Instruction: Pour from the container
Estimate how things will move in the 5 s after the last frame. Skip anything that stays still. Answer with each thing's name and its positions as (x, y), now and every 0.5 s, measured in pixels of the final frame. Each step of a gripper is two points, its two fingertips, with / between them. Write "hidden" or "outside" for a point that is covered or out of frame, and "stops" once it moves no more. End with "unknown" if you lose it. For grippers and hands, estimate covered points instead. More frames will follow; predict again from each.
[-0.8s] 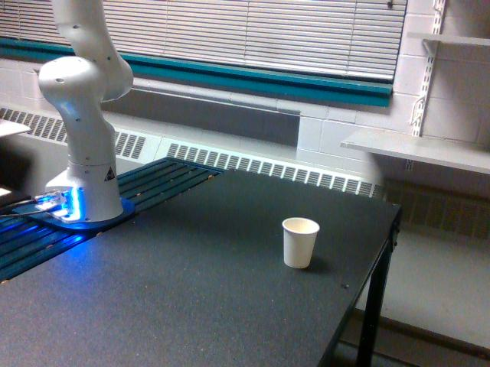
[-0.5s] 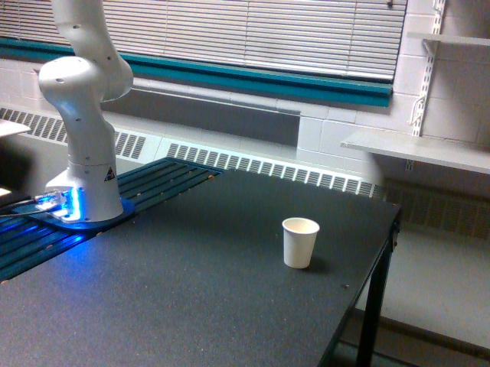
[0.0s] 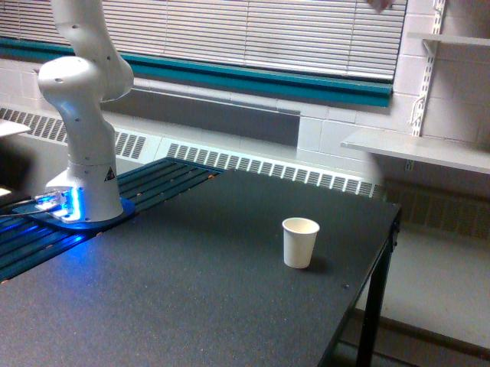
clear plastic cup: (381, 2) (371, 48) (353, 93) (330, 124) (313, 146) (300, 167) (290, 180) (280, 190) (272, 197) (273, 198) (276, 199)
red and white candies: (380, 3) (363, 62) (342, 110) (321, 139) (304, 160) (290, 179) (281, 192) (271, 201) (262, 206) stops
gripper: outside (375, 45)/(376, 45) (353, 104)/(353, 104) (327, 129)/(327, 129) (311, 151)/(311, 151) (297, 173)/(297, 172) (289, 184)/(289, 183) (279, 193)/(279, 193) (269, 201)/(269, 200) stops

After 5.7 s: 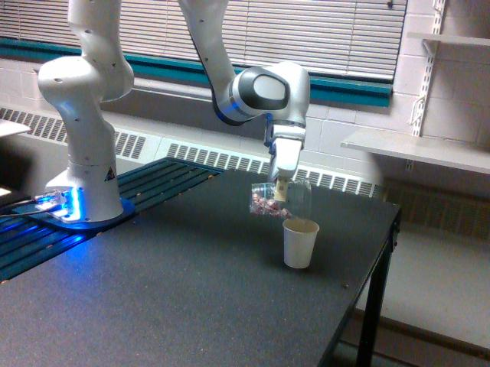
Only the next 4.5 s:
clear plastic cup: (281, 200) (283, 203) (280, 204) (288, 201) (292, 200) (291, 201) (288, 201) (285, 202) (281, 199) (279, 194)
white paper cup: (300, 242) (301, 241) (303, 242) (304, 242) (303, 242) (304, 242) (306, 242) (309, 243) stops
red and white candies: (268, 207) (270, 210) (269, 211) (277, 207) (280, 207) (281, 207) hidden hidden hidden hidden
gripper: (277, 202)/(277, 202) (280, 206)/(279, 206) (278, 207)/(277, 207) (286, 203)/(285, 203) (289, 203)/(288, 203) (288, 203)/(287, 203) (284, 203)/(283, 204) (281, 204)/(280, 205) (279, 202)/(278, 202) (273, 194)/(272, 194)

